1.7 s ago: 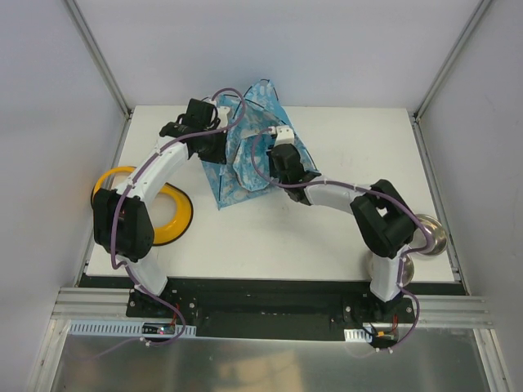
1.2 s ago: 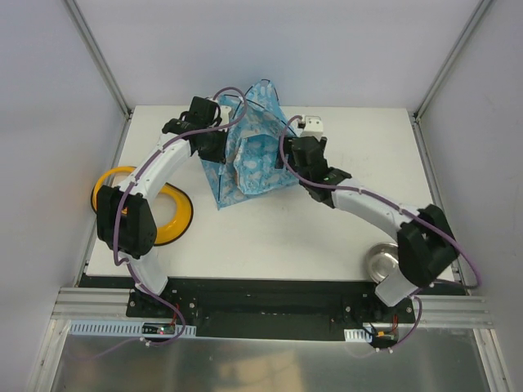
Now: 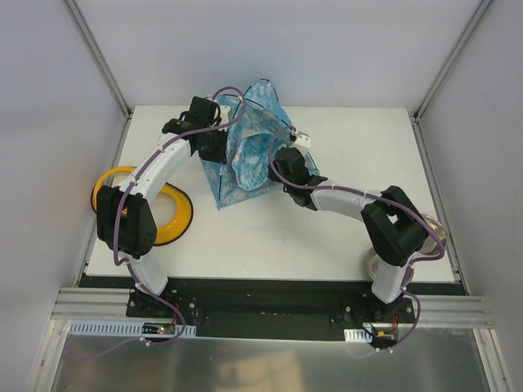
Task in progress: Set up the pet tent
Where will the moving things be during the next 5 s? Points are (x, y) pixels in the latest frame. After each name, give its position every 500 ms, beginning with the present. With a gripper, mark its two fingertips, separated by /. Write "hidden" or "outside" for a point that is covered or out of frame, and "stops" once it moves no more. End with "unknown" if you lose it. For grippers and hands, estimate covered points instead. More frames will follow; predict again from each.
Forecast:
robot's right gripper: (271, 165)/(272, 165) (279, 162)/(279, 162) (278, 157)/(280, 156) (276, 155)/(300, 156) (250, 174)/(270, 171) (234, 176)/(246, 174) (240, 169)/(240, 169) (238, 179)/(239, 179) (245, 183)/(257, 184) (280, 168)/(296, 174) (291, 165)/(291, 165)

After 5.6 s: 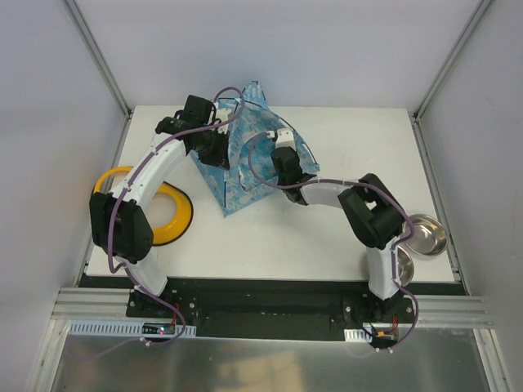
blue patterned pet tent: (253, 150) (253, 150) (253, 150) (253, 150) (253, 150) (252, 150) (252, 150) (252, 150) (251, 151) (250, 150) (266, 151)
blue patterned cushion: (258, 159) (258, 159) (258, 159) (258, 159) (258, 159) (257, 158) (257, 158) (257, 158) (257, 158) (256, 157) (271, 163)
robot's left gripper: (229, 167)/(230, 167) (229, 167)/(229, 167) (228, 167)/(229, 167) (228, 167)/(229, 167) (233, 166)/(234, 166) (230, 166)/(231, 167) (229, 166)/(229, 166) (229, 166)/(229, 166) (232, 167)/(233, 167) (233, 164)/(234, 164) (253, 162)/(254, 162)
robot's right gripper: (287, 158)/(287, 158) (276, 153)/(298, 151) (247, 182)/(266, 177) (245, 183)/(246, 183) (239, 182)/(240, 182) (240, 187)/(252, 188) (249, 175)/(265, 176) (239, 178)/(244, 179) (235, 184)/(239, 185) (249, 170)/(265, 173) (288, 155)/(308, 160)

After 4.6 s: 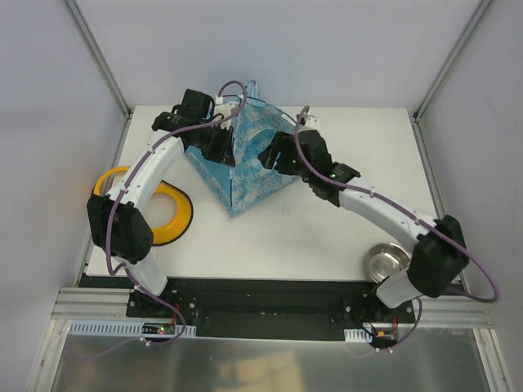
blue patterned pet tent: (249, 149) (272, 152) (280, 158) (284, 154) (282, 150) (279, 151) (277, 152) (277, 153) (277, 153) (278, 150) (279, 146)
blue patterned cushion: (255, 157) (278, 165) (282, 170) (284, 167) (284, 162) (282, 160) stops
robot's left gripper: (235, 164)/(236, 164) (257, 158)/(257, 158) (246, 145)/(260, 155) (251, 148)/(254, 150) (260, 151)/(261, 151) (260, 155)/(260, 155) (267, 161)/(268, 161) (268, 161)/(269, 161) (268, 160)/(269, 160) (260, 161)/(260, 161) (256, 143)/(258, 144)
robot's right gripper: (259, 157)/(277, 160) (293, 161)/(313, 165) (292, 170)/(312, 173) (282, 175)/(294, 178) (276, 175)/(281, 176) (266, 166)/(269, 169) (243, 157)/(244, 159) (232, 167)/(234, 169) (249, 170)/(253, 174) (271, 167)/(284, 175) (300, 167)/(318, 177)

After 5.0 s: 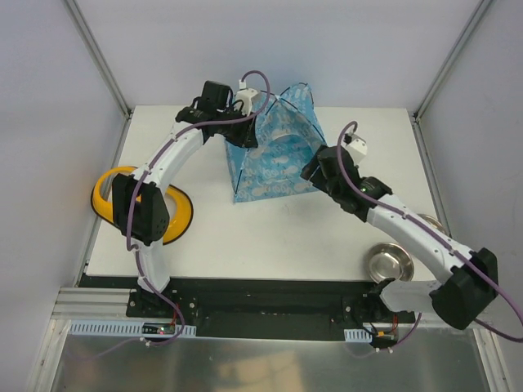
yellow double bowl holder: (142, 205) (142, 205) (142, 205) (145, 204) (157, 196) (161, 193) stops
steel bowl: (389, 264) (389, 264) (389, 264) (389, 264) (389, 264) (389, 264) (381, 257) (356, 235) (331, 216) (325, 210) (312, 205)
robot's left gripper: (253, 141)/(258, 144) (188, 137)/(218, 140) (156, 215)/(184, 202) (176, 213)/(199, 198) (199, 181)/(212, 165) (202, 157)/(214, 142) (196, 150)/(212, 138) (254, 167)/(272, 173) (298, 189)/(315, 204) (312, 198)/(318, 204) (301, 193)/(302, 194)
robot's right gripper: (305, 168)/(323, 179) (349, 188)/(371, 205) (375, 216)/(396, 238) (370, 227)/(390, 250) (371, 230)/(388, 251) (364, 235)/(376, 249) (368, 247)/(369, 248) (344, 206)/(345, 206) (333, 194)/(334, 195) (329, 190)/(329, 191) (330, 176)/(333, 202)

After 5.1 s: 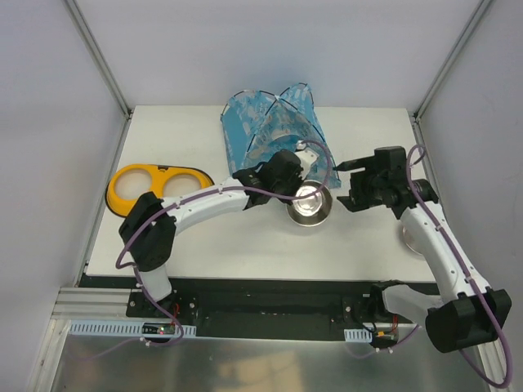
steel bowl: (309, 203) (228, 186) (167, 180) (133, 179) (132, 183) stops
steel bowl: (424, 235) (424, 235) (424, 235) (424, 235) (424, 235) (424, 235) (424, 235) (405, 232) (365, 210) (342, 199) (339, 197)
robot's left gripper: (294, 191)/(295, 192) (211, 192)/(212, 192) (139, 184)/(139, 184) (124, 192)/(126, 189) (110, 190)/(122, 176) (131, 167)/(146, 154) (159, 159)/(174, 150) (195, 158)/(209, 155) (264, 159)/(280, 170) (311, 179)/(327, 194) (322, 187)/(324, 189)
robot's right gripper: (335, 170)/(339, 197) (362, 169)/(369, 195) (366, 178)/(377, 203) (379, 197)/(392, 220) (390, 203)/(405, 227) (403, 212)/(419, 234) (397, 222)/(407, 233) (395, 215)/(395, 216) (368, 191)/(368, 192) (353, 184)/(353, 185) (347, 177)/(347, 178)

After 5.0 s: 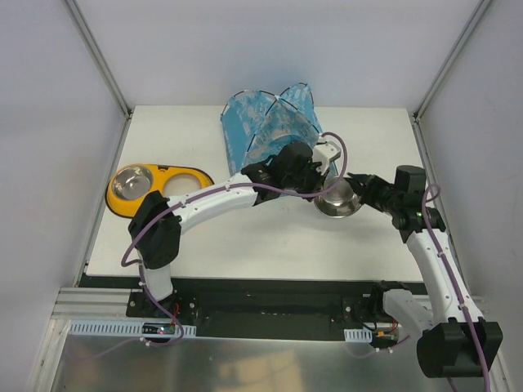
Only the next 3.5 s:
steel bowl: (338, 197) (317, 193) (251, 188) (187, 181) (181, 187) stops
robot's left gripper: (322, 188)/(323, 189) (306, 185)/(307, 186) (228, 186)/(229, 186) (173, 190)/(174, 190) (164, 201)/(182, 189) (145, 199)/(171, 181) (116, 225)/(146, 203) (99, 238)/(130, 214)
robot's right gripper: (347, 177)/(346, 178) (348, 170)/(334, 197) (357, 166)/(344, 193) (357, 167)/(349, 195) (360, 170)/(355, 198) (363, 178)/(375, 207) (386, 180)/(407, 208) (398, 197)/(417, 228)

